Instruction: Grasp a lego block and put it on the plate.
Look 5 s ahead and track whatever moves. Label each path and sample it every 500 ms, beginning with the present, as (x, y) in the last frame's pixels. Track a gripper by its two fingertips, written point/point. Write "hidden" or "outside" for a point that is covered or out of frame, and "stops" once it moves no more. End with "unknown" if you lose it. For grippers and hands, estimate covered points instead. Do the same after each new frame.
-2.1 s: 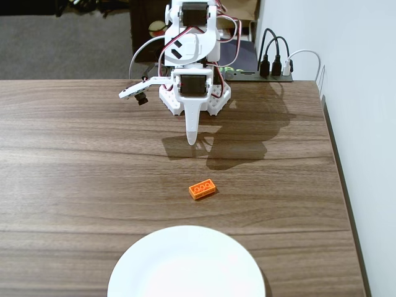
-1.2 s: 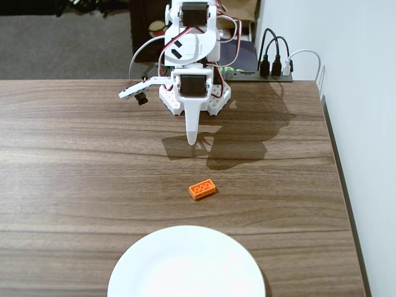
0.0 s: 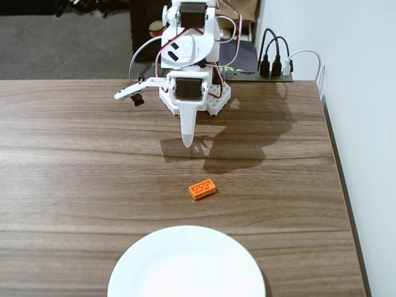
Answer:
orange lego block: (202, 189) (202, 189) (202, 189) (202, 189) (202, 189) (202, 189) (202, 189) (202, 189) (201, 185) (192, 183) (181, 181)
gripper: (188, 146)/(188, 146) (185, 153)/(185, 153) (183, 162)/(183, 162) (176, 165)/(176, 165) (191, 169)/(191, 169) (197, 171)/(197, 171) (198, 175)/(206, 189) (196, 182)/(205, 195) (195, 182)/(202, 193) (195, 183)/(198, 188) (189, 182)/(194, 186)

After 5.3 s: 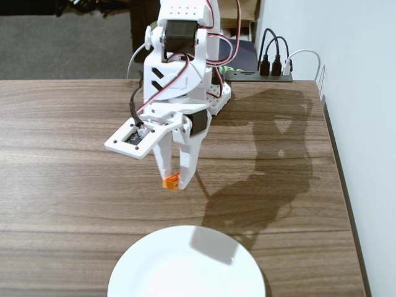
orange lego block: (174, 180) (173, 223) (177, 250) (184, 254) (186, 261) (188, 266) stops
gripper: (171, 186)/(178, 188) (161, 229)/(169, 231) (175, 256)/(182, 259) (180, 262)/(187, 265) (181, 265)/(187, 269) (178, 266)/(192, 275) (178, 222)/(188, 228) (201, 167)/(202, 167) (194, 148)/(194, 148) (190, 140)/(190, 140) (191, 143)/(191, 143)

